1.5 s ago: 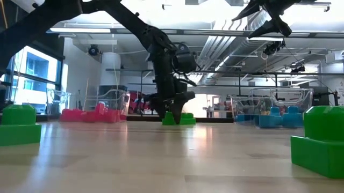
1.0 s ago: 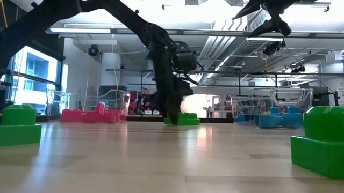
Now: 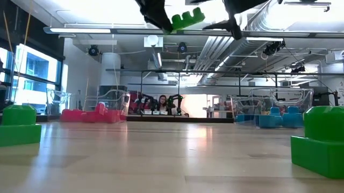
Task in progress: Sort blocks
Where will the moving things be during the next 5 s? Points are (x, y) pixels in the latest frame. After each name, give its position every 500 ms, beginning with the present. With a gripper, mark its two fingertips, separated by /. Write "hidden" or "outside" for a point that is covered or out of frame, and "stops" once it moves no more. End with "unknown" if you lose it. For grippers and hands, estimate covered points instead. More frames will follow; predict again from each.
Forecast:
long green block: (184, 21) (188, 22) (192, 24) (191, 19) (187, 23) (198, 6) hidden hidden hidden hidden hidden
robot's left gripper: (170, 33)/(171, 31) (178, 35)/(179, 34) (180, 36)/(181, 34) (176, 30)/(177, 28) (175, 32)/(177, 30) (191, 18)/(194, 14) (200, 21)/(204, 17) (192, 17)/(201, 4) (156, 29)/(164, 20) (160, 47)/(168, 36) (158, 48)/(166, 37)
robot's right gripper: (196, 11)/(202, 28) (194, 9)/(199, 25) (198, 22)/(199, 24) (197, 17)/(198, 20) (195, 8)/(199, 22) (198, 6)/(202, 21) (198, 6)/(202, 19) (203, 7)/(204, 9) outside outside outside

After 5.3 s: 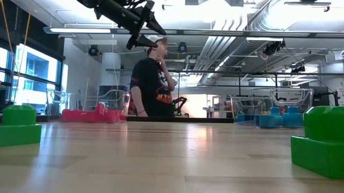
green block: (18, 127) (18, 127) (18, 127) (18, 127) (18, 127) (18, 127) (16, 115) hidden hidden hidden hidden
robot's left gripper: (158, 46)/(166, 35) (160, 45)/(167, 32) (111, 25)/outside outside/(1, 31) (14, 84)/(28, 59) outside outside outside outside outside outside

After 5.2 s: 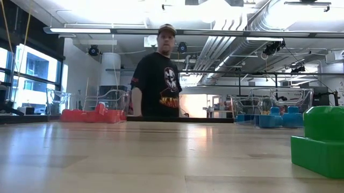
robot's left gripper: outside outside outside outside outside outside outside outside (92, 11)/outside (90, 18)/outside outside
robot's right gripper: outside outside outside outside outside outside outside outside outside/(321, 90) outside/(306, 137) outside/(341, 154)

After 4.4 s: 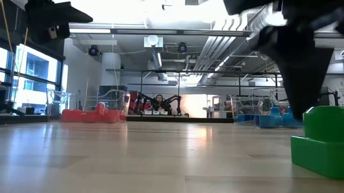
robot's left gripper: (90, 18)/outside outside outside outside outside outside outside (88, 17)/outside (87, 48)/(77, 27) (80, 73)/(72, 55) (82, 29)/(69, 7)
robot's right gripper: outside/(302, 122) outside/(331, 157) (335, 21)/(334, 22) outside outside outside outside outside/(215, 7) stops

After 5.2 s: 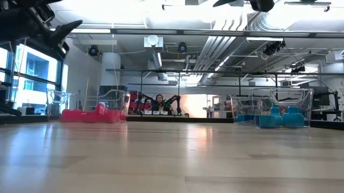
robot's left gripper: (82, 22)/outside (85, 28)/(74, 7) (85, 28)/(74, 7) (85, 28)/(74, 7) (85, 28)/(74, 7) (85, 28)/(74, 7) (85, 28)/(74, 7) (85, 29)/(74, 9) (92, 49)/(85, 42) stops
robot's right gripper: outside/(213, 6) (223, 12)/(228, 24) (272, 17)/(272, 18) (272, 21)/(272, 21) (274, 41)/(274, 41) (271, 67)/(271, 67) (271, 67)/(271, 67) (271, 67)/(271, 67) (271, 67)/(271, 67) (271, 67)/(271, 67) (273, 56)/(273, 56)

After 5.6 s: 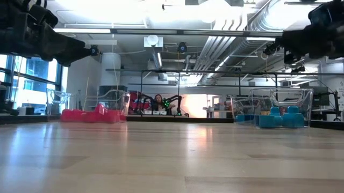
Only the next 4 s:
robot's right gripper: (277, 39)/(277, 39) (277, 45)/(277, 45) stops

